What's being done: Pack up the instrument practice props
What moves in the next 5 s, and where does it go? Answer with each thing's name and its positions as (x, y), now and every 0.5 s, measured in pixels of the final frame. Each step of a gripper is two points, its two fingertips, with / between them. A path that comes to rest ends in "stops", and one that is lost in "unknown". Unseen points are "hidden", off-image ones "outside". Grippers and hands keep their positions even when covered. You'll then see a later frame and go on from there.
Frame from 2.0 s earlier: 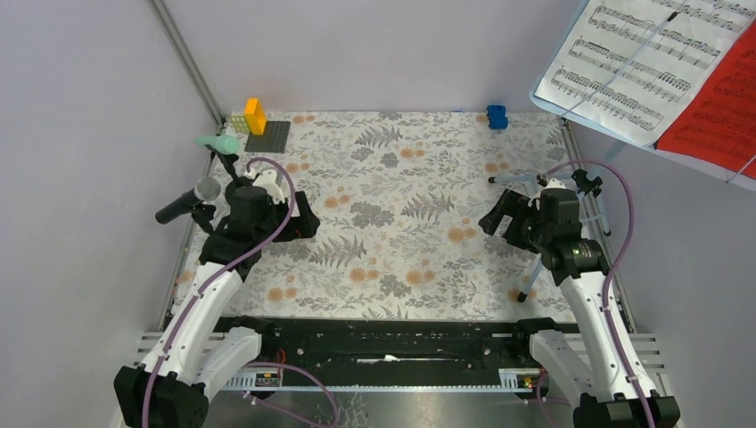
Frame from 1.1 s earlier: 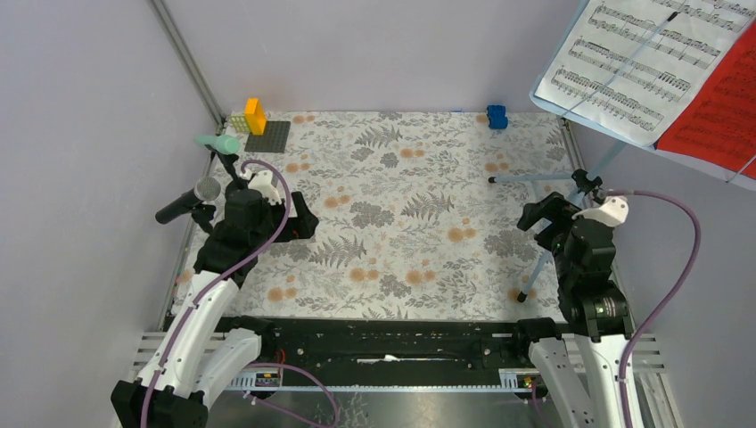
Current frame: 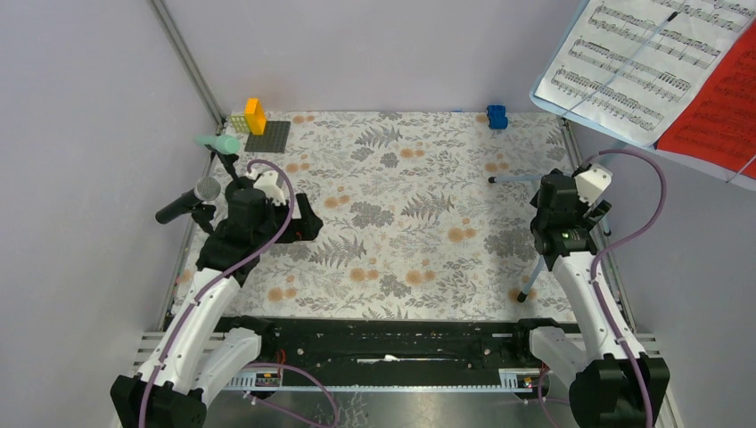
light blue tripod music stand: (628, 132) (628, 132) (605, 129) (570, 126) (556, 124) (495, 121) (426, 121) (409, 121) stops
white sheet of music: (643, 59) (643, 59) (602, 57) (538, 57) (520, 56) (454, 53) (377, 55) (353, 57) stops
red sheet of music: (723, 111) (723, 111) (704, 94) (673, 68) (657, 59) (585, 52) (505, 50) (485, 51) stops
robot's right gripper: (554, 196)/(584, 217) (557, 197)/(578, 211) (554, 196)/(558, 197) (529, 188)/(533, 189) (509, 186)/(513, 186) (461, 179)/(464, 179) (406, 186)/(409, 185) (398, 185)/(403, 185) (382, 187)/(410, 182) (416, 214)/(447, 204) (439, 216)/(468, 216)

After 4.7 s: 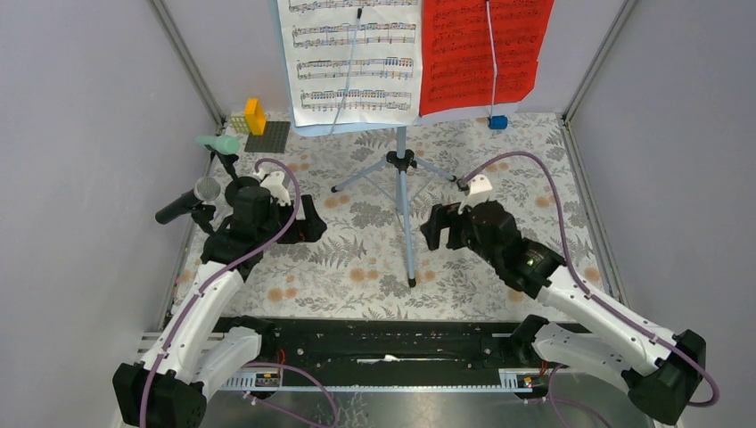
robot's left gripper: (294, 226)/(325, 225) (289, 226)/(321, 223) (272, 221)/(305, 210) (269, 229)/(303, 218) (230, 188)/(267, 187) (270, 139)/(299, 152) (278, 84)/(307, 92) (260, 26)/(292, 40) (265, 11)/(298, 25) (271, 5)/(303, 17) (301, 27)/(324, 37)
robot's right gripper: (422, 226)/(452, 218) (437, 227)/(467, 230) (449, 228)/(482, 234) (451, 228)/(483, 231) (453, 228)/(483, 225) (448, 225)/(474, 217) (442, 210)/(465, 202) (443, 211)/(466, 202) (444, 213)/(467, 204) stops

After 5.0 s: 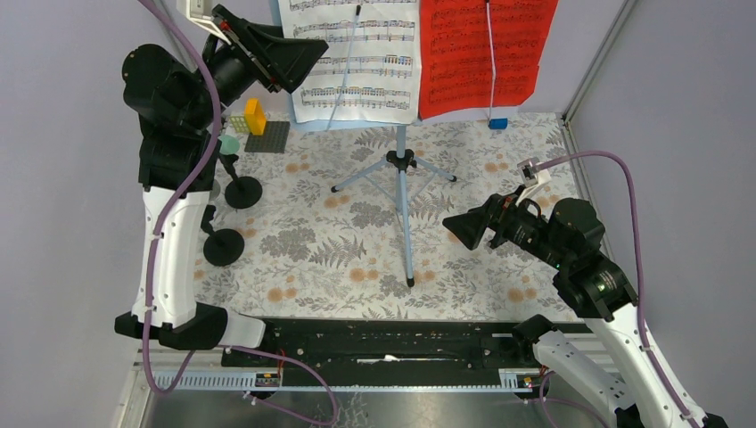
white sheet of music: (352, 56) (354, 58) (349, 59) (349, 59) (350, 59) (350, 59) (346, 59) (299, 58) (222, 64) (184, 92) (215, 130)
robot's left gripper: (303, 29)/(323, 39) (313, 38)/(317, 40) (307, 41)/(307, 41) (309, 48)/(309, 48) (310, 48)/(310, 48) (310, 47)/(310, 47) (306, 47)/(306, 47) (265, 38)/(265, 38) (193, 60)/(193, 60) (169, 115)/(169, 115) (232, 146)/(232, 146)
robot's right gripper: (444, 219)/(467, 210) (446, 219)/(469, 209) (439, 177)/(460, 166) (365, 162)/(381, 148) (346, 88)/(365, 85) (334, 69)/(349, 69) (337, 64)/(337, 64) (340, 66)/(340, 66) (340, 66)/(340, 66) (332, 78)/(354, 74) (360, 124)/(392, 108)

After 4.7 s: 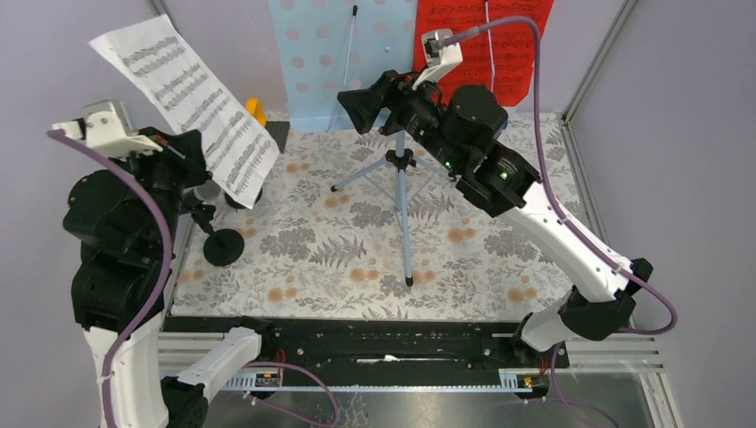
white sheet of music: (194, 111) (235, 148) (276, 184) (304, 212) (316, 225) (335, 240) (345, 240) (349, 238) (357, 240) (418, 235) (471, 229)
robot's left gripper: (199, 128)/(199, 128) (254, 166)/(254, 166) (282, 198)/(282, 198) (290, 215)/(290, 215) (301, 230)/(301, 230) (315, 240)/(315, 240) (324, 238)/(324, 238) (326, 236)/(326, 236) (327, 239)/(328, 239) (317, 234)/(333, 237) (304, 235)/(330, 234)
robot's right gripper: (340, 93)/(371, 86) (393, 157)/(423, 137) (427, 219)/(455, 203) (433, 242)/(462, 234) (428, 259)/(454, 251) (402, 271)/(419, 267) (392, 253)/(401, 250) (379, 246)/(379, 246) (375, 243)/(375, 243) (431, 238)/(431, 238) (492, 236)/(492, 236)

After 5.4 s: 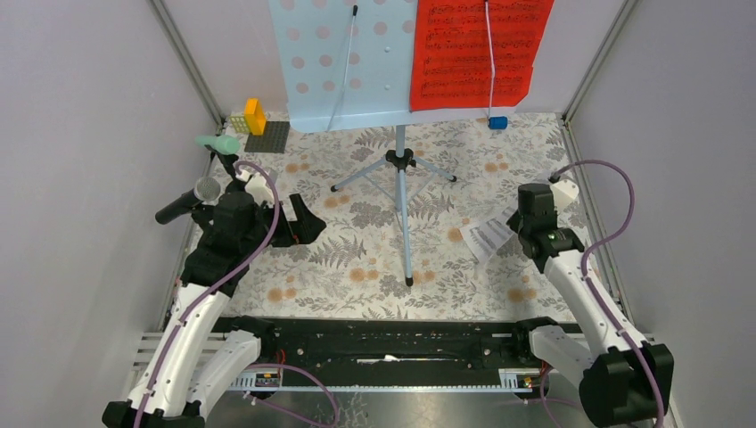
white sheet of music: (508, 228) (533, 215) (540, 224) stops
robot's left gripper: (295, 225)/(325, 223) (295, 224)/(325, 222) (297, 223)/(326, 222) (295, 223)/(325, 222) (246, 172)/(281, 172) (287, 118)/(321, 124) (365, 142)/(397, 174) (402, 110)/(444, 138) (397, 81)/(439, 98) (394, 49)/(428, 56) (408, 51)/(439, 58)
robot's right gripper: (522, 217)/(522, 217) (552, 222)/(552, 222) (559, 215)/(575, 241) (559, 197)/(578, 224) (539, 174)/(565, 192) (516, 172)/(544, 178) (471, 211)/(496, 184) (464, 180)/(494, 154) (502, 127)/(543, 111) (499, 110)/(541, 104) (501, 118)/(543, 112)

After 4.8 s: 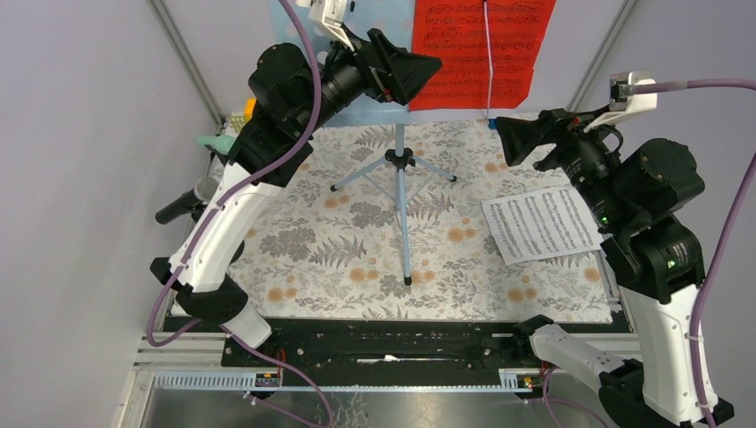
robot's left gripper: (405, 49)/(437, 56) (408, 50)/(440, 57) (416, 59)/(454, 69) (394, 50)/(436, 57) (407, 54)/(449, 61) (420, 60)/(458, 69) (432, 58)/(460, 66) (448, 66)/(455, 68) (449, 63)/(449, 63) stops
robot's right gripper: (498, 116)/(540, 110) (500, 121)/(542, 114) (497, 124)/(539, 117) (496, 126)/(538, 118) (497, 132)/(539, 123) (495, 135)/(537, 125) (495, 135)/(536, 125) (494, 127)/(535, 119) (485, 89)/(528, 83) (464, 75)/(496, 71) (476, 56)/(486, 55)

